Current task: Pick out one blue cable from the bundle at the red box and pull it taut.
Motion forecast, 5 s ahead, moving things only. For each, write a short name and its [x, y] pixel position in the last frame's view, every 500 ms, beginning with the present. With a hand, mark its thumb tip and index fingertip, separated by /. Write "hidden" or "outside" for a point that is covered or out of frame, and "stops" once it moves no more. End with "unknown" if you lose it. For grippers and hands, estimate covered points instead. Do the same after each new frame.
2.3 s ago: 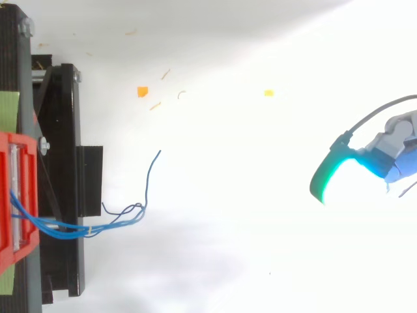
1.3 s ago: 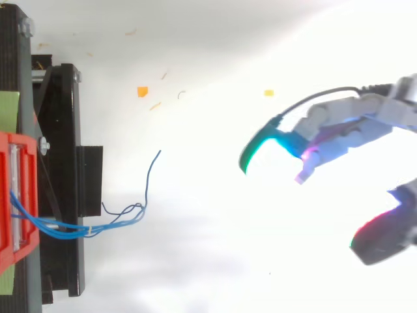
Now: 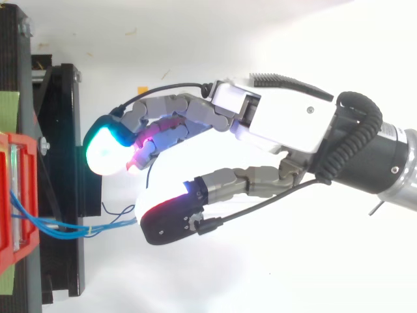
blue cable: [109, 224] [109, 224] [109, 225] [110, 229] [115, 237] [121, 240] [121, 240] [122, 237] [123, 237] [124, 235] [125, 231]
blue cable: [88, 231] [88, 231] [88, 231] [91, 234] [98, 241] [102, 245] [102, 245] [102, 242] [102, 240] [104, 238] [105, 236]
blue cable: [83, 235] [83, 235] [83, 234] [86, 237] [92, 244] [96, 248] [96, 249] [95, 247] [96, 245] [97, 242] [98, 239]
robot hand with glowing fingertips: [141, 222]/[101, 170] [119, 246]/[78, 198] [112, 267]/[71, 225] [107, 281]/[70, 248] [105, 283]/[80, 263] [106, 283]/[88, 271] [102, 277]/[85, 273] [93, 269]/[79, 273] [95, 272]/[79, 271] [101, 274]/[84, 269] [102, 267]/[87, 266]

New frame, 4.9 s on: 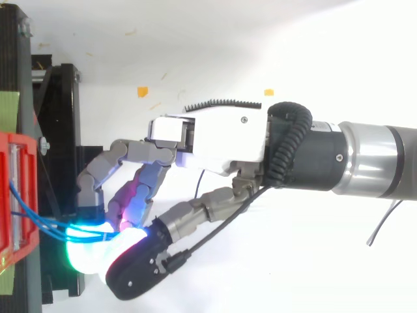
blue cable: [125, 233] [123, 219] [120, 198] [117, 199] [117, 201] [118, 205] [121, 208] [123, 210] [123, 210] stops
blue cable: [106, 237] [105, 226] [106, 208] [103, 207] [103, 208] [103, 213] [105, 218] [106, 221] stops
blue cable: [98, 240] [99, 231] [101, 214] [98, 212] [97, 213] [97, 219] [99, 223] [100, 225] stops
robot hand with glowing fingertips: [106, 276]/[87, 268] [99, 242]/[91, 253] [108, 224]/[102, 228] [110, 233]/[98, 227] [108, 232]/[95, 226] [104, 229]/[95, 226] [106, 236]/[99, 227] [117, 246]/[104, 228] [121, 250]/[103, 229] [114, 243]/[99, 229] [104, 231]/[97, 230]

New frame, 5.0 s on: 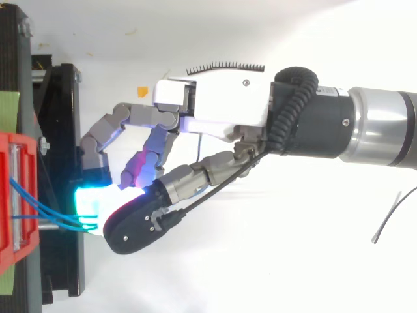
blue cable: [108, 223] [107, 225] [106, 232] [106, 225] [107, 224] [107, 226] [108, 226] [108, 226] [108, 227] [107, 234] [107, 236]
blue cable: [101, 228] [100, 230] [100, 236] [100, 229] [101, 229] [101, 231] [101, 231] [101, 231] [101, 233] [100, 239] [100, 241]
robot hand with glowing fingertips: [104, 231]/[97, 230] [104, 233]/[95, 230] [107, 240]/[91, 235] [110, 246]/[91, 236] [111, 248]/[95, 236] [112, 248]/[99, 237] [110, 245]/[99, 238] [108, 240]/[98, 238] [109, 242]/[101, 237] [114, 248]/[104, 236] [116, 250]/[103, 235]

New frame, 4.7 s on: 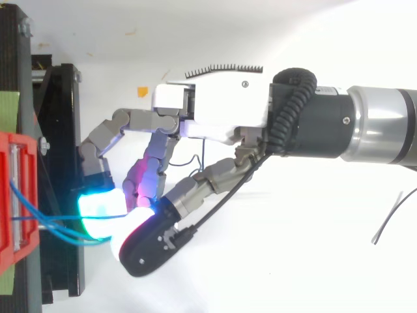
blue cable: [106, 238] [107, 234] [108, 230] [108, 226] [110, 235] [111, 242] [109, 246] [108, 250] [109, 253] [109, 249] [109, 242]
blue cable: [100, 243] [100, 240] [101, 237] [102, 234] [103, 243] [103, 250] [102, 251] [101, 255] [101, 260] [101, 257] [102, 249]
robot hand with glowing fingertips: [117, 252]/[104, 235] [116, 248]/[102, 235] [115, 245]/[100, 235] [114, 242]/[98, 234] [118, 248]/[104, 235] [125, 255]/[108, 237] [131, 261]/[111, 240] [132, 263]/[110, 244] [129, 263]/[106, 248] [123, 258]/[102, 248] [119, 251]/[97, 247]

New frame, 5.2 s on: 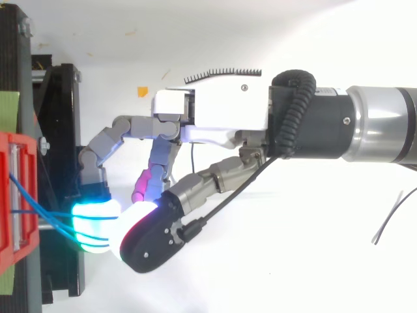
blue cable: [124, 217] [125, 215] [126, 214] [128, 215] [129, 219] [129, 223] [128, 216] [126, 217] [124, 216] [119, 211] [113, 204]
blue cable: [109, 239] [110, 241] [111, 244] [112, 254] [111, 260] [108, 267] [89, 275] [87, 271] [87, 271] [86, 268] [84, 263]
blue cable: [102, 246] [103, 248] [103, 250] [103, 258] [96, 271] [81, 291] [70, 289] [70, 287] [70, 287] [73, 285] [77, 283]
robot hand with glowing fingertips: [117, 248]/[95, 247] [117, 254]/[96, 246] [120, 259]/[99, 246] [131, 267]/[110, 249] [134, 271]/[106, 253] [137, 273]/[98, 258] [112, 248]/[82, 256] [100, 231]/[87, 257] [104, 236]/[90, 253] [131, 235]/[116, 247] [172, 229]/[158, 239]

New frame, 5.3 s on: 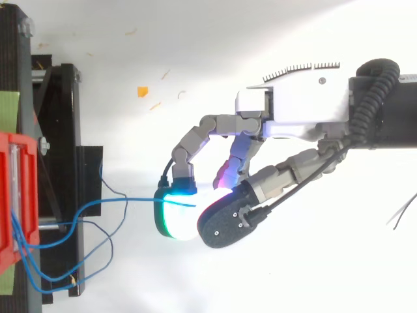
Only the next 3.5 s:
blue cable: [109, 200] [103, 202] stops
robot hand with glowing fingertips: [197, 226]/[182, 235] [189, 233]/[171, 242] [186, 234]/[168, 243] stops

